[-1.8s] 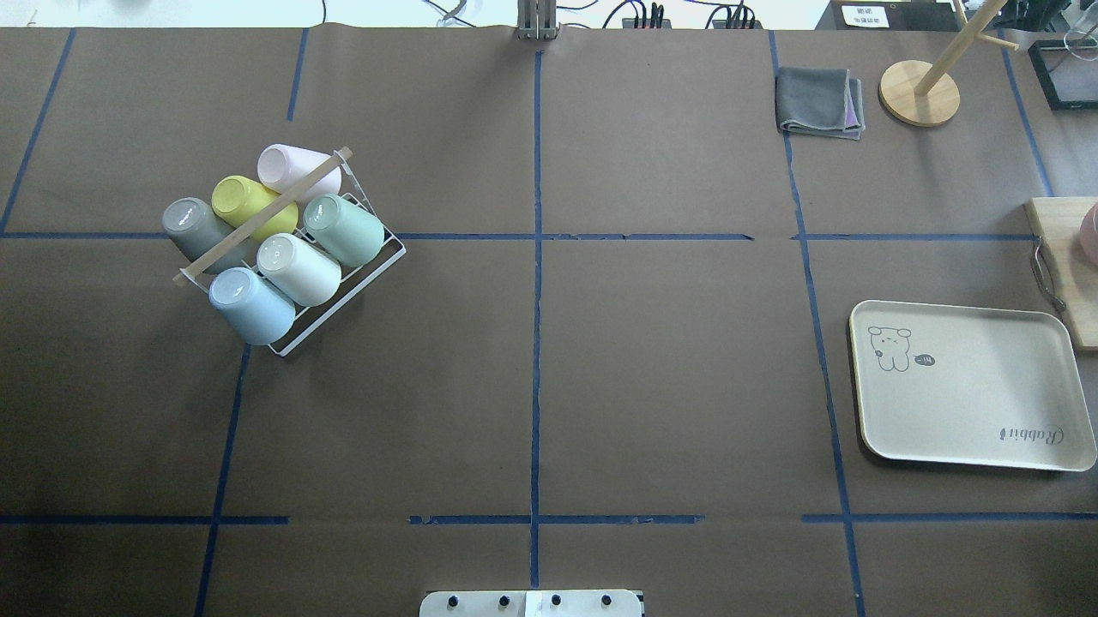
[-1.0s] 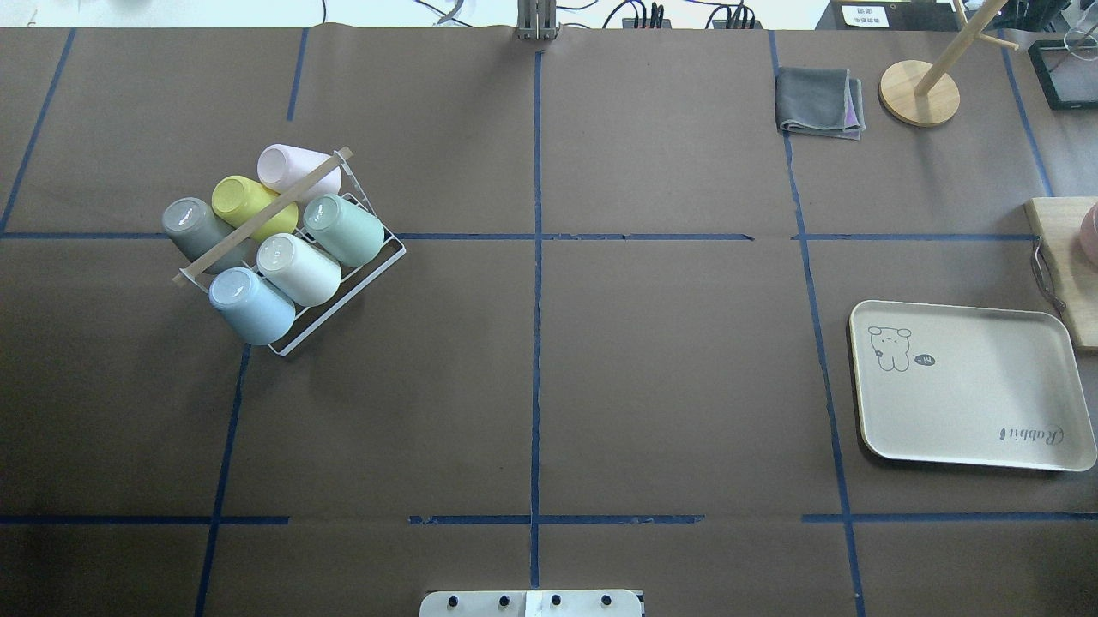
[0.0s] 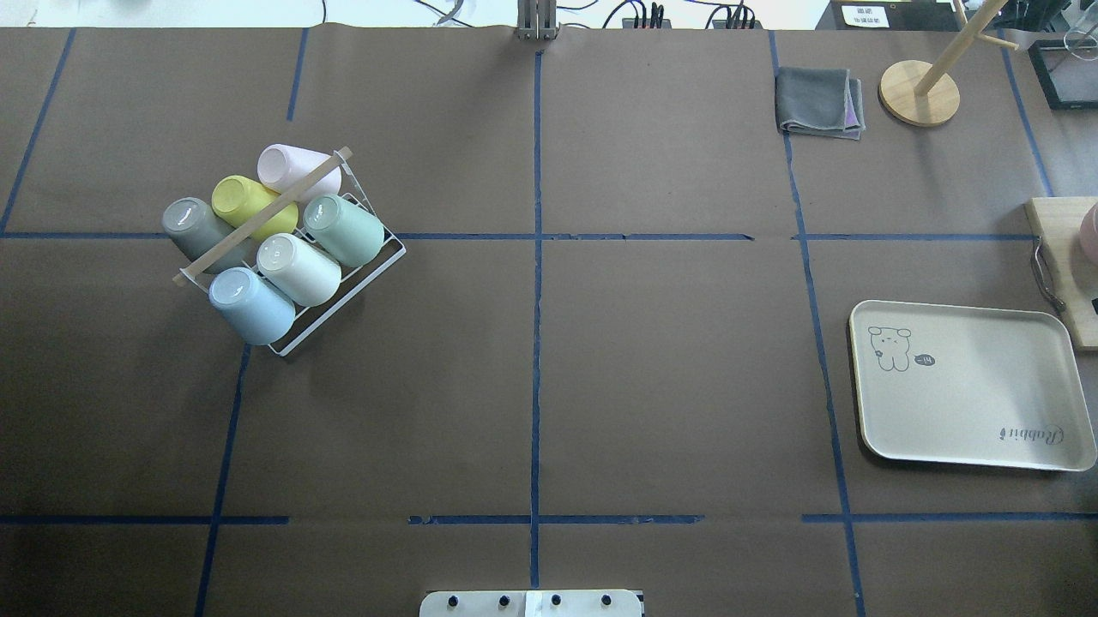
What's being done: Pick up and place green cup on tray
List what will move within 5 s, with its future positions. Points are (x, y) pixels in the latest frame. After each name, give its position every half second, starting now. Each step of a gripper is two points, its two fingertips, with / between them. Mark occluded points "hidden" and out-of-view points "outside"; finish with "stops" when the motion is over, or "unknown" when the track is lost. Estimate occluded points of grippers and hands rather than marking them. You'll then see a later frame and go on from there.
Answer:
cream rabbit tray: (971, 386) (971, 386) (971, 386) (971, 386) (971, 386) (957, 381) (900, 361) (789, 340) (627, 345) (561, 352) (545, 358)
robot's right gripper: outside (1075, 344)/outside (1047, 359)/outside (1048, 370)/outside (1055, 377)/(1093, 380) (1068, 379)/(1072, 379) (1012, 340)/(1014, 340) (868, 305)/(871, 305) (740, 328)/(743, 329) (676, 339)/(678, 339) (657, 347)/(659, 348)

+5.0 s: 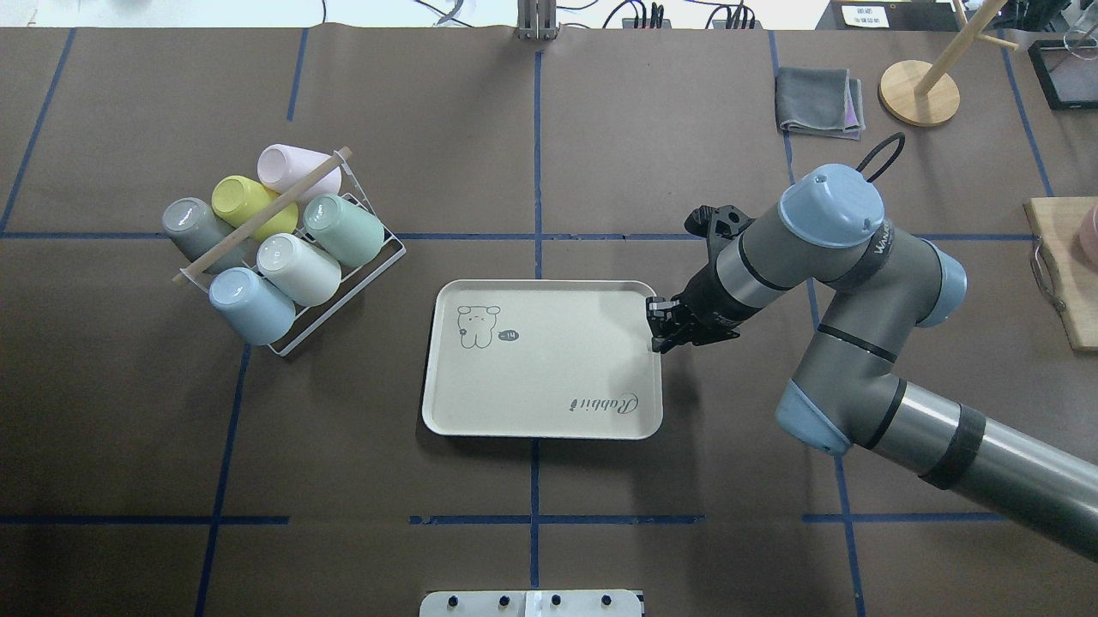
robot's left gripper: outside outside outside outside/(11, 235) (125, 124)/(166, 186) (218, 123)/(258, 194) (306, 172)/(323, 249) (383, 216)/(362, 284) (420, 214)/(383, 270) (401, 224)/(358, 276) (393, 223)/(349, 273)
robot's right gripper: (657, 347)/(659, 348) (661, 342)/(669, 343) (682, 307)/(727, 319) (743, 284)/(799, 303) (766, 283)/(822, 303) (818, 259)/(873, 280) (852, 261)/(908, 282) (869, 271)/(925, 292) (884, 277)/(941, 298) stops

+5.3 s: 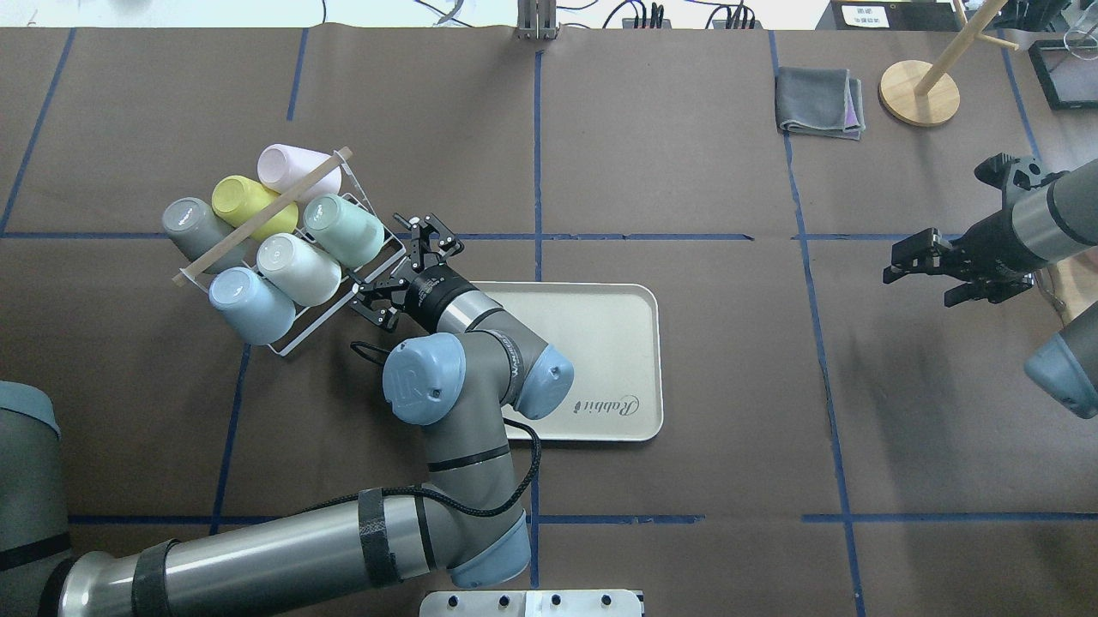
green cup: (343, 230) (343, 230) (345, 228) (348, 225) (348, 224) (342, 218) (324, 207) (310, 196) (320, 192) (374, 192) (425, 225)
robot's left gripper: (393, 216)/(349, 266) (390, 209)/(346, 259) (384, 200)/(341, 250) (371, 200)/(329, 249) (366, 198)/(325, 247) (359, 197)/(327, 236) (332, 186)/(304, 225) (326, 166)/(300, 210) (334, 160)/(324, 215) (381, 167)/(409, 219) (444, 184)/(492, 215)
robot's right gripper: (886, 279)/(943, 300) (886, 278)/(943, 299) (886, 278)/(943, 299) (886, 278)/(943, 298) (886, 277)/(943, 298) (885, 276)/(942, 297) (884, 276)/(941, 297) (883, 276)/(940, 297) (884, 276)/(941, 297) (888, 272)/(945, 293) (903, 248)/(960, 271)

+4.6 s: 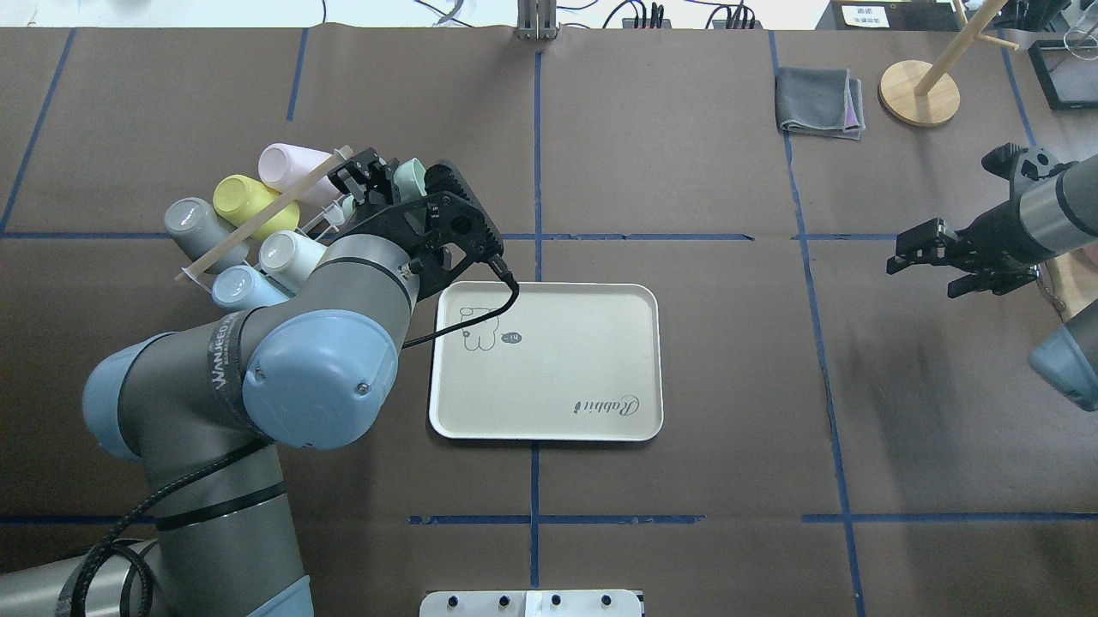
green cup: (386, 192) (435, 234) (484, 275) (518, 302) (534, 313) (546, 316) (555, 321) stops
robot's left gripper: (391, 167)/(426, 215) (455, 192)/(503, 218) (486, 255)/(531, 276) (493, 292)/(538, 311) (514, 298)/(558, 316) (530, 302)/(574, 320) (539, 305)/(583, 324) (545, 307)/(592, 328) (542, 308)/(591, 330) stops
robot's right gripper: (890, 269)/(947, 290) (906, 243)/(963, 267) (909, 235)/(966, 259) (910, 235)/(967, 260) (912, 236)/(968, 260) (929, 225)/(986, 248) (953, 220)/(1011, 242) (967, 221)/(1025, 240) stops

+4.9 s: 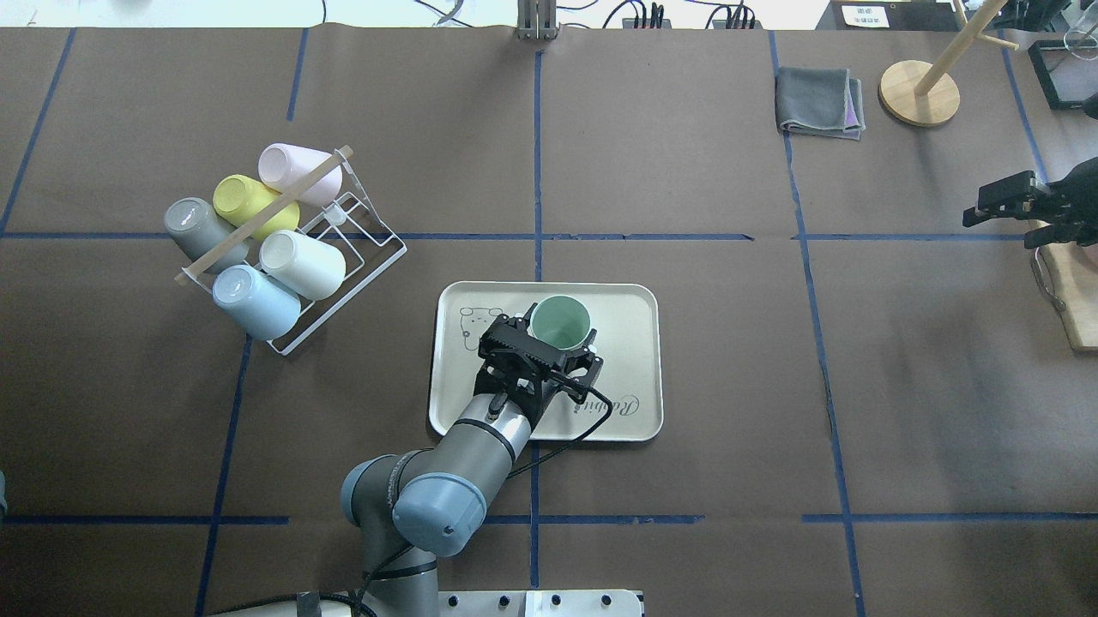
robot's left gripper: (537, 308)/(591, 332) (533, 303)/(592, 331) (544, 289)/(605, 322) (546, 255)/(610, 291) (481, 158)/(548, 201) (352, 121)/(419, 162) (167, 77)/(233, 112) outside/(4, 155) outside outside outside
robot's right gripper: (966, 221)/(1024, 241) (966, 221)/(1024, 241) (966, 221)/(1024, 241) (968, 222)/(1026, 242) (984, 212)/(1043, 233) (1028, 203)/(1091, 218) (1045, 201)/outside (1072, 211)/outside outside outside outside

